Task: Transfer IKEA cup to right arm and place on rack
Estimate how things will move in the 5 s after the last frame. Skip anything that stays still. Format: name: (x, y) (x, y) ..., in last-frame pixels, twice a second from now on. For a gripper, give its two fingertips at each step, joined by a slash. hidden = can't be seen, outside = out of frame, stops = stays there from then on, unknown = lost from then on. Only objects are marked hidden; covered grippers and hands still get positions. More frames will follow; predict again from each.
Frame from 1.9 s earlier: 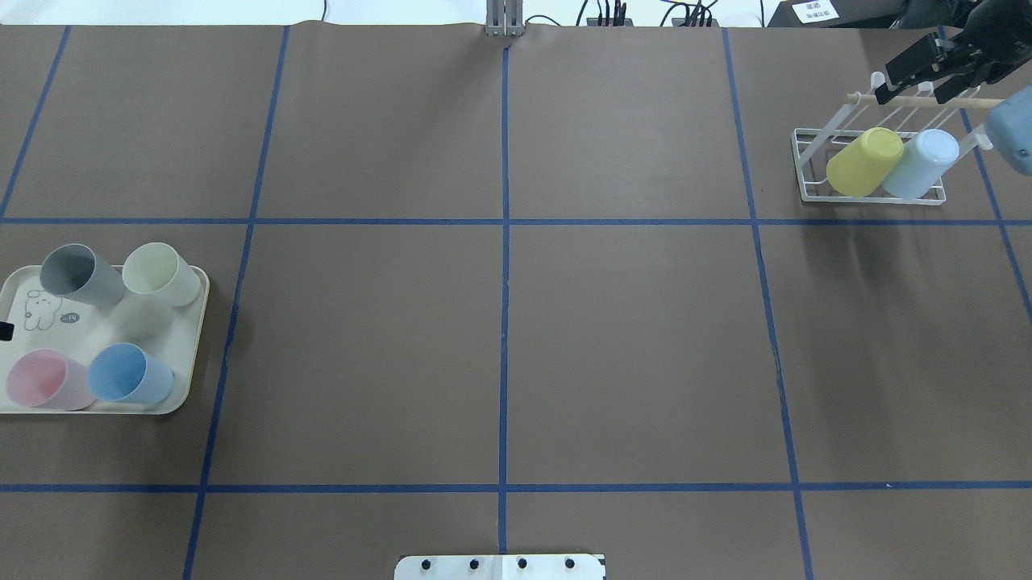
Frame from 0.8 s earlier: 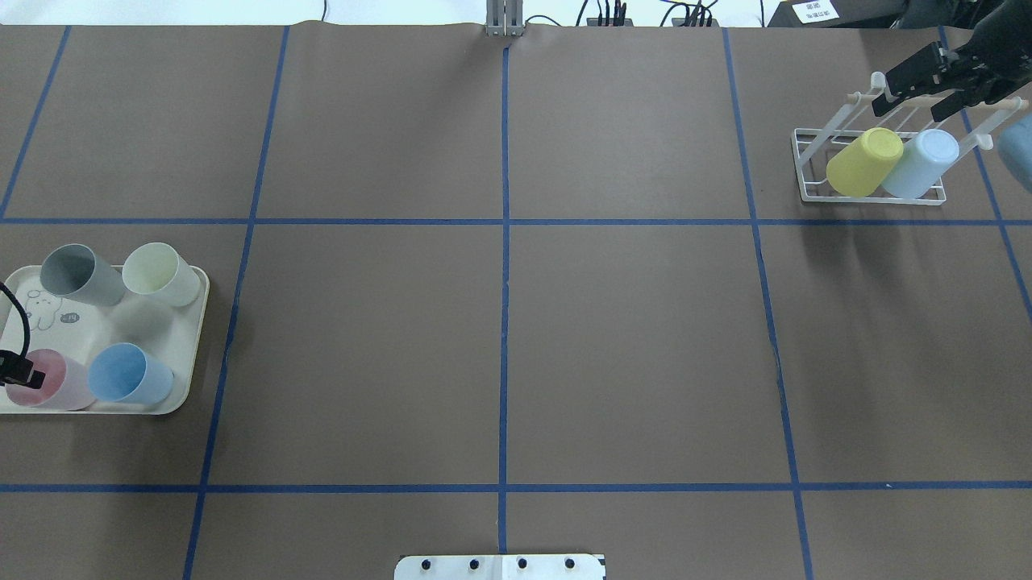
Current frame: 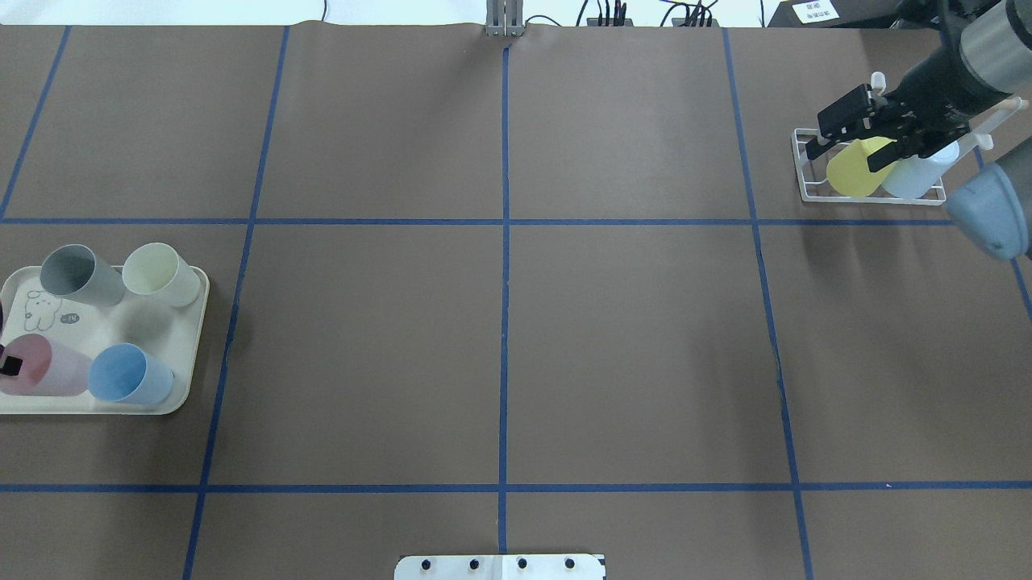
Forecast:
pink cup: (45, 366) (124, 322) (203, 279) (282, 236) (332, 234) (382, 235) (415, 242) (431, 255) (445, 266) (452, 269) (499, 250)
robot's left gripper: (3, 356)/(4, 356) (10, 287)/(11, 286) (137, 239)/(139, 237) (245, 258)/(247, 257) (328, 251)/(328, 249) (379, 282)/(379, 279) (396, 285)/(396, 281) (413, 296)/(413, 293) (429, 316)/(429, 313) (435, 317)/(434, 312) (418, 339)/(406, 247)
robot's right gripper: (791, 167)/(848, 180) (708, 190)/(762, 212) (648, 191)/(689, 231) (618, 201)/(640, 252) (594, 222)/(604, 277) (573, 237)/(575, 283) (513, 231)/(512, 279) (489, 238)/(487, 287) (485, 237)/(483, 284) (476, 242)/(476, 278) (505, 225)/(503, 261)

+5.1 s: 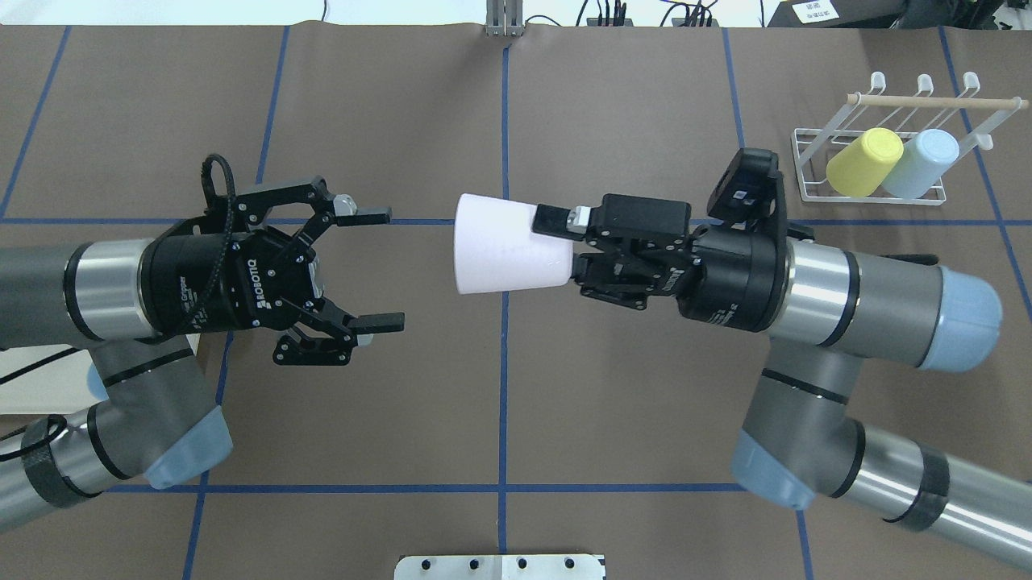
pink cup: (511, 245) (703, 167) (859, 109) (948, 107) (989, 117) (1014, 120) (1007, 119) (1001, 126) (995, 135) (989, 144) (981, 150)
robot's left gripper: (409, 326)/(396, 228) (386, 273)/(384, 189) (315, 258)/(331, 203) (223, 250)/(251, 216) (170, 239)/(202, 209) (144, 236)/(178, 208) stops
robot's right gripper: (529, 220)/(527, 255) (709, 142)/(718, 171) (875, 83)/(892, 101) (953, 92)/(978, 99) (1004, 104)/outside (1027, 104)/outside (1014, 101)/outside (1002, 112)/outside (990, 122)/(1029, 115) (982, 132)/(1021, 125) (970, 138)/(1009, 129)

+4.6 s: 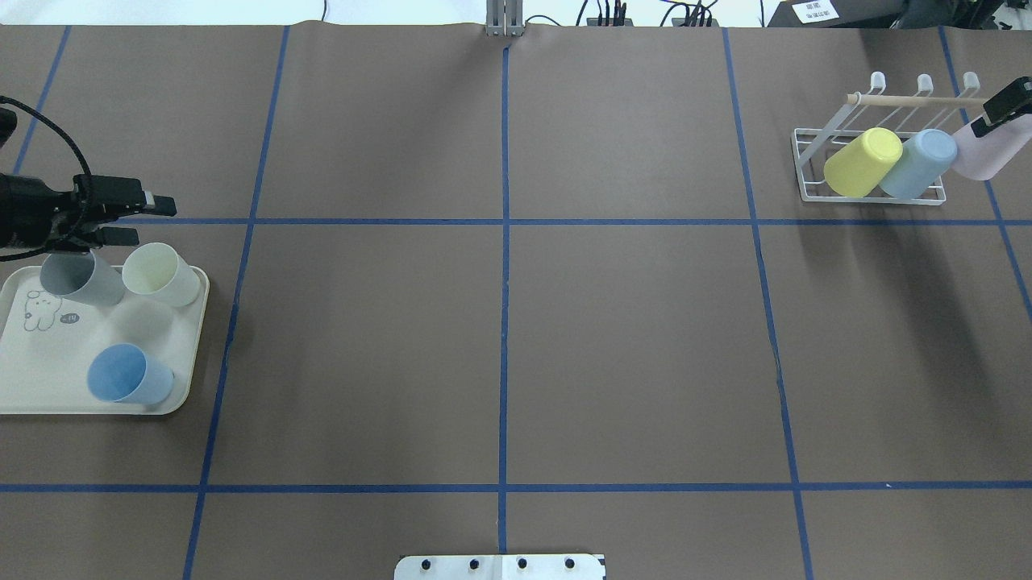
pink cup: (988, 145) (979, 151) (970, 157) stops
grey cup: (82, 275) (82, 275) (82, 275) (82, 275) (82, 275) (82, 275) (82, 275) (82, 275) (82, 272) (65, 237) (119, 178)
robot's left gripper: (140, 235)/(175, 208) (139, 236)/(173, 209) (117, 229)/(155, 206) (34, 237)/(80, 224) outside/(42, 258) outside/(51, 252) (8, 260)/(59, 252) (36, 271)/(73, 266) (57, 271)/(58, 271) (33, 240)/(35, 240) (71, 188)/(72, 187)
robot's right gripper: (981, 132)/(1020, 125) (968, 138)/(1007, 129) (962, 136)/(1017, 124) (959, 132)/(1014, 121) (953, 132)/(1005, 123) (951, 131)/(1004, 122) (951, 132)/(1004, 123) (951, 132)/(1004, 124) (950, 131)/(1002, 123) (935, 111)/(990, 106) (864, 91)/(919, 100)

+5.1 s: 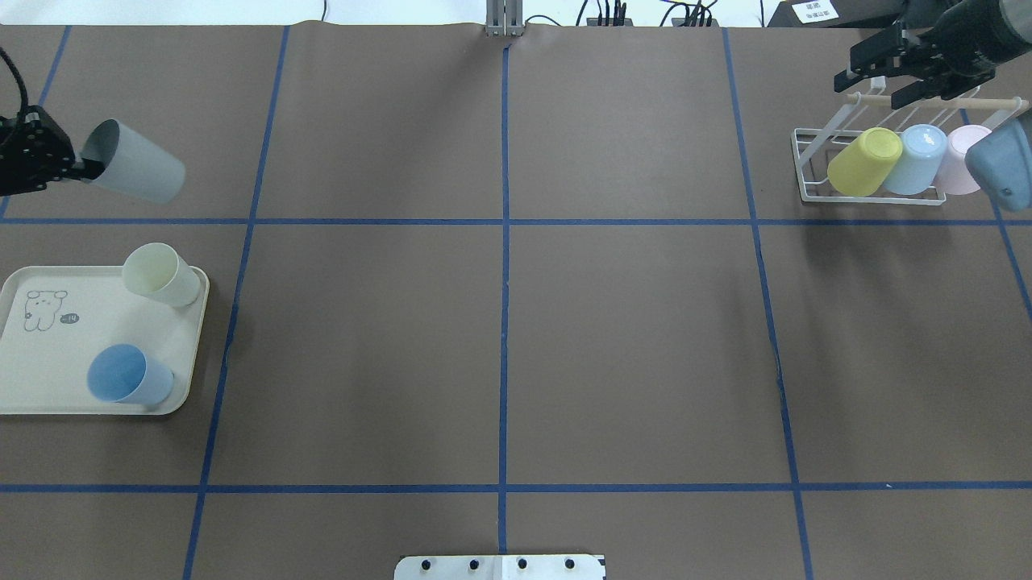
grey cup: (134, 163) (302, 191) (426, 211) (466, 214) (506, 218) (544, 222) (562, 224) (563, 221) (564, 214) (575, 196) (648, 116)
robot's left gripper: (98, 176)/(99, 175) (277, 191)/(278, 189) (410, 229)/(410, 227) (462, 225)/(462, 222) (510, 257)/(509, 254) (532, 262)/(531, 260) (543, 263)/(543, 260) (544, 266)/(543, 258) (537, 284)/(530, 224) (461, 245)/(443, 156) (368, 232)/(371, 170)
robot's right gripper: (839, 88)/(892, 103) (756, 93)/(795, 129) (695, 114)/(715, 162) (645, 141)/(636, 196) (604, 150)/(590, 207) (587, 171)/(574, 227) (584, 173)/(571, 229) (575, 181)/(566, 226) (573, 183)/(565, 223) (593, 134)/(593, 173) (654, 79)/(673, 107)

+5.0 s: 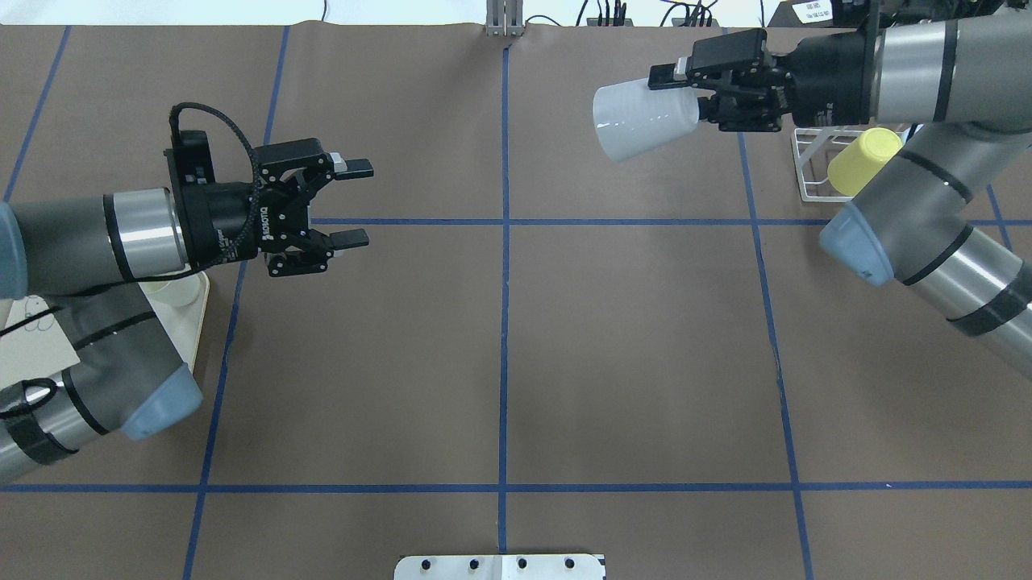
grey cup: (645, 118) (730, 79) (815, 41) (883, 15) (896, 30) (908, 46) (906, 61) (894, 71) (878, 89) (869, 100) (865, 100)
robot's left gripper: (372, 235)/(374, 172) (259, 176)/(285, 123) (162, 143)/(200, 104) (110, 136)/(155, 107) (103, 137)/(149, 109) (99, 139)/(145, 111) (95, 143)/(141, 115) (90, 149)/(136, 121) (80, 161)/(127, 134) (73, 185)/(121, 160) (63, 233)/(113, 210)
robot's right gripper: (651, 81)/(669, 110) (750, 12)/(782, 31) outside outside (897, 10)/(936, 7) (899, 24)/(937, 22) (895, 43)/(933, 40) (883, 54)/(920, 52) (872, 69)/(909, 66) (864, 68)/(914, 63) (858, 54)/(910, 50)

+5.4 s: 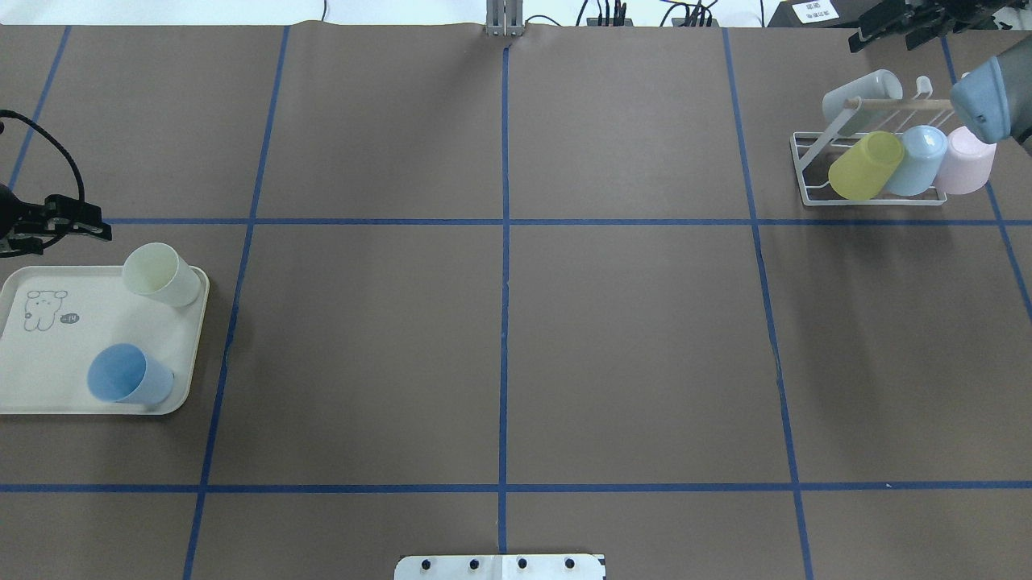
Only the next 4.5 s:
blue cup: (131, 375) (131, 375) (131, 375) (131, 375) (131, 375) (131, 367) (148, 346) (237, 294) (345, 290) (390, 290)
robot's left gripper: (44, 247)/(107, 234) (2, 290)/(73, 286) (39, 333)/(104, 332) (53, 360)/(118, 362) (65, 381)/(125, 380) (106, 390)/(120, 389) (111, 359)/(113, 359) (213, 308)/(215, 308) (317, 310)/(319, 309) (382, 305)/(384, 304)
robot's right gripper: (855, 47)/(908, 44) (855, 46)/(908, 44) (855, 46)/(908, 44) (855, 48)/(908, 46) (855, 48)/(908, 46) (855, 47)/(909, 46) (842, 47)/(896, 49) (752, 60)/(806, 74) (645, 88)/(699, 119) (557, 135)/(595, 180)

